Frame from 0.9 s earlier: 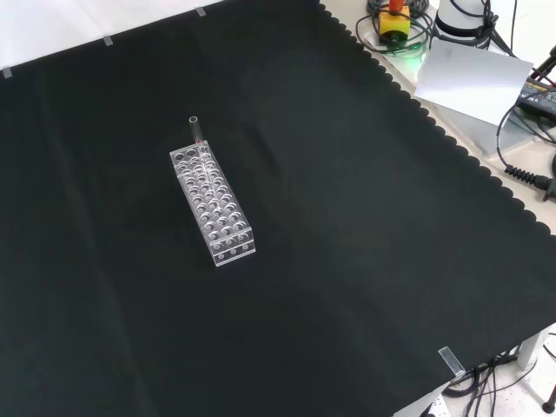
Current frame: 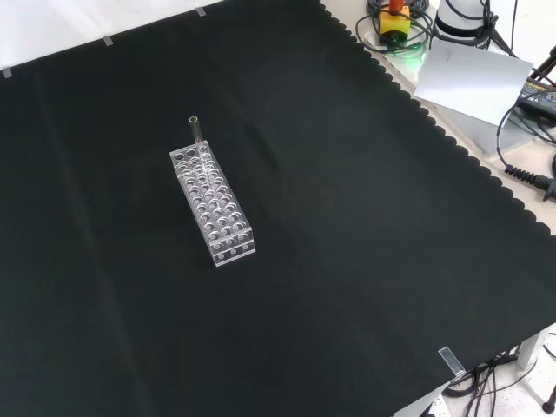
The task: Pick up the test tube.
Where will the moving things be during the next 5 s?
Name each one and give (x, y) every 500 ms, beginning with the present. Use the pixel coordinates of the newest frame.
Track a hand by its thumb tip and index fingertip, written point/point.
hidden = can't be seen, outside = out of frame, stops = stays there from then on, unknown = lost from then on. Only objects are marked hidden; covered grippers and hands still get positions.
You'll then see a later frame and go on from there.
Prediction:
white and black robot hand: outside outside (257, 17)/(182, 0) (235, 38)/(162, 23) (229, 52)/(156, 39) (216, 76)/(148, 67) (222, 91)/(160, 86) (227, 105)/(173, 105) (228, 117)/(179, 123) (228, 127)/(184, 129) (219, 132)/(180, 133)

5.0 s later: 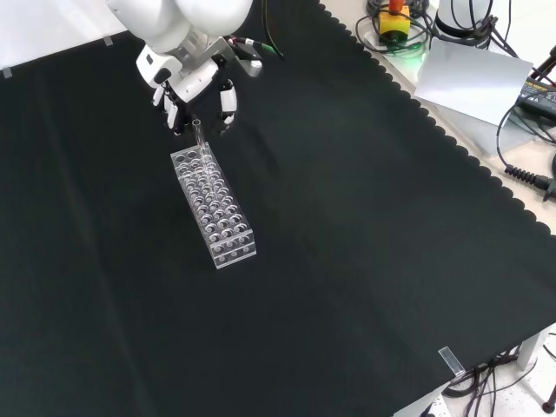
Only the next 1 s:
white and black robot hand: (219, 132)/(180, 133) (211, 135)/(185, 132) (207, 135)/(186, 129)

